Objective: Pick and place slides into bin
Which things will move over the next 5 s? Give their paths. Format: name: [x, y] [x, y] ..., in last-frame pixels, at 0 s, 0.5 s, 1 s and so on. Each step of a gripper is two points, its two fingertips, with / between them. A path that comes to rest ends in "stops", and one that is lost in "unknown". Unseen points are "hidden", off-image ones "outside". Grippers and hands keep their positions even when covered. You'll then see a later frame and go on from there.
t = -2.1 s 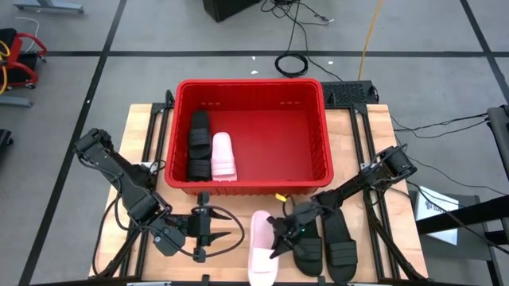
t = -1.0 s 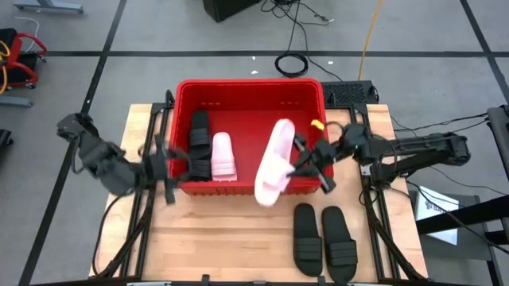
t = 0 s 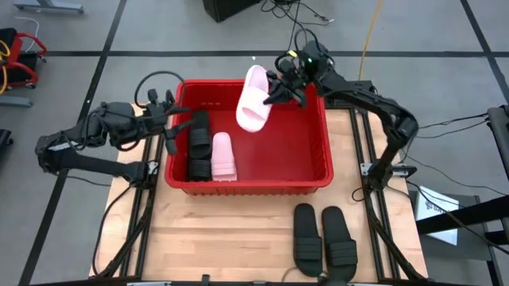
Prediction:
pink slide sandal: [254, 98] [250, 99] [246, 110] [248, 105] [244, 101] [239, 108] [237, 111] [236, 112] [235, 112] [231, 114] [227, 116]
robot's left gripper: [191, 108]/[195, 119] [196, 106]/[199, 116] [213, 112]/[215, 122] [218, 115]/[220, 125] [216, 106]/[219, 114] [230, 111]/[229, 117] [232, 112]/[231, 119] [232, 116]/[232, 117] [232, 116]/[232, 117] [229, 115]/[229, 115] [223, 119]/[223, 119]
robot's right gripper: [265, 101]/[265, 100] [259, 98]/[259, 98] [256, 110]/[256, 110] [257, 105]/[257, 105] [250, 102]/[250, 102] [242, 112]/[241, 111] [239, 117]/[238, 117] [239, 120]/[239, 120] [240, 121]/[238, 119] [245, 110]/[242, 105] [256, 88]/[254, 82]

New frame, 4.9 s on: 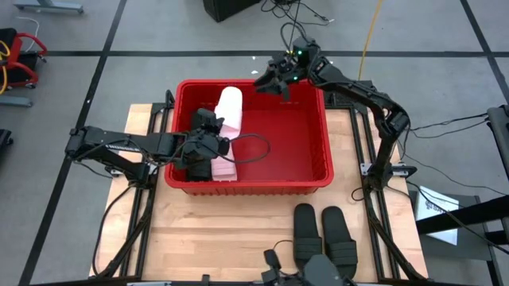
pink slide sandal: [227, 115] [224, 125] [222, 133] stops
robot's left gripper: [223, 119]/[223, 119] [218, 122]/[218, 122] [221, 125]/[221, 125] [221, 130]/[221, 130] [219, 134]/[219, 135] [221, 131]/[222, 141] [225, 131]/[226, 141] [216, 130]/[219, 141] [216, 153]/[216, 165] [216, 179]/[215, 191] [219, 196]/[217, 208]
robot's right gripper: [255, 90]/[253, 84] [257, 90]/[253, 83] [254, 95]/[251, 88] [254, 96]/[250, 90] [254, 96]/[250, 90] [254, 96]/[250, 90] [253, 103]/[249, 97] [261, 109]/[256, 102] [259, 149]/[252, 143] [255, 194]/[248, 187] [266, 246]/[259, 238]

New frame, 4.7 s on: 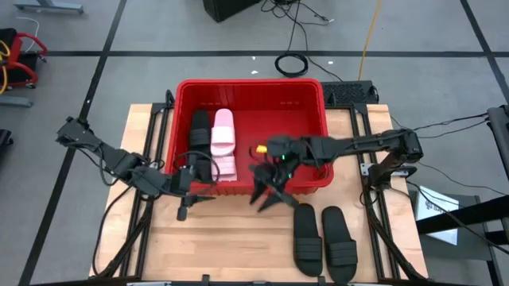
black slide sandal: [307, 240] [307, 240] [307, 240] [307, 240] [307, 240] [307, 240] [307, 242] [307, 245] [304, 246] [300, 246] [295, 247]
robot's left gripper: [218, 185]/[216, 198] [222, 201]/[220, 214] stops
robot's right gripper: [258, 213]/[251, 206] [270, 257]/[264, 248] [288, 236]/[285, 226] [302, 236]/[300, 228] [310, 239]/[310, 231] [314, 241]/[313, 235] [314, 247]/[314, 241] [313, 255]/[312, 249] [312, 255]/[312, 252] [311, 256]/[311, 255] [305, 256]/[305, 256]

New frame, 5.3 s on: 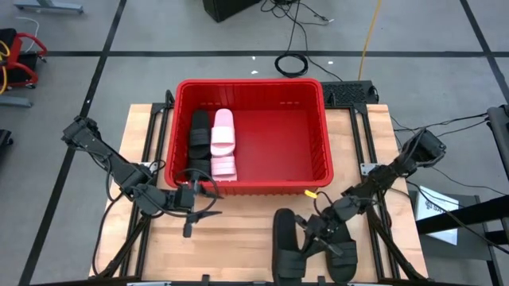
black slide sandal: [288, 249] [274, 221] [272, 156] [266, 125] [259, 124] [258, 122] [261, 116] [261, 114] [254, 129] [251, 142] [250, 151]
robot's left gripper: [224, 200]/[222, 213] [220, 178]/[221, 191] [199, 128]/[202, 140] [197, 105]/[201, 116] [198, 99]/[202, 109] stops
robot's right gripper: [301, 260]/[301, 260] [289, 231]/[289, 231] [284, 159]/[284, 159] [278, 121]/[277, 121] [267, 128]/[266, 128] [266, 123]/[266, 123] [265, 134]/[265, 134] [266, 120]/[266, 120] [256, 137]/[256, 136] [251, 146]/[251, 146] [251, 153]/[251, 153]

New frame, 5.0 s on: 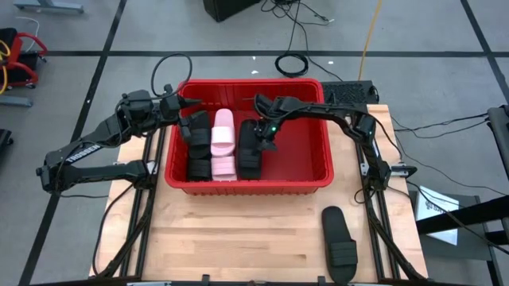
black slide sandal: [250, 151] [248, 155] [248, 157] [250, 158] [249, 160] stops
robot's left gripper: [202, 101]/[206, 111] [202, 101]/[206, 111] [202, 101]/[206, 111] [202, 102]/[206, 112] [202, 103]/[206, 112] [202, 102]/[206, 112] [203, 106]/[206, 115] [213, 135]/[212, 145] [225, 168]/[220, 180] [230, 198]/[224, 210] [229, 210]/[223, 221]
robot's right gripper: [251, 153]/[251, 153] [250, 159]/[250, 159] [250, 164]/[250, 164] [249, 163]/[249, 162] [247, 163]/[246, 160] [248, 156]/[247, 151] [246, 137]/[245, 132] [246, 136]/[244, 129] [258, 171]/[254, 164] [278, 214]/[273, 206] [300, 228]/[297, 219]

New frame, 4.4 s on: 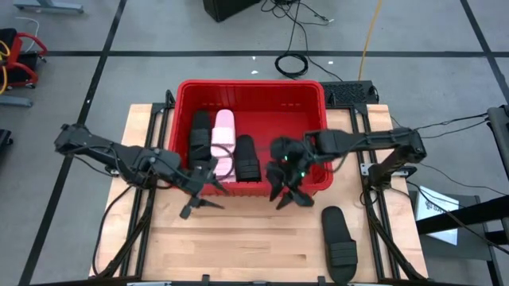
robot's left gripper: [230, 195]/[224, 207] [228, 208]/[222, 219] [232, 208]/[226, 220] stops
robot's right gripper: [277, 210]/[271, 203] [295, 226]/[291, 217] [318, 230]/[317, 221] [326, 226]/[326, 217] [331, 238]/[331, 229] [323, 238]/[321, 230] [314, 223]/[313, 215] [321, 244]/[318, 237] [334, 250]/[332, 242] [339, 251]/[338, 244] [343, 262]/[341, 256]

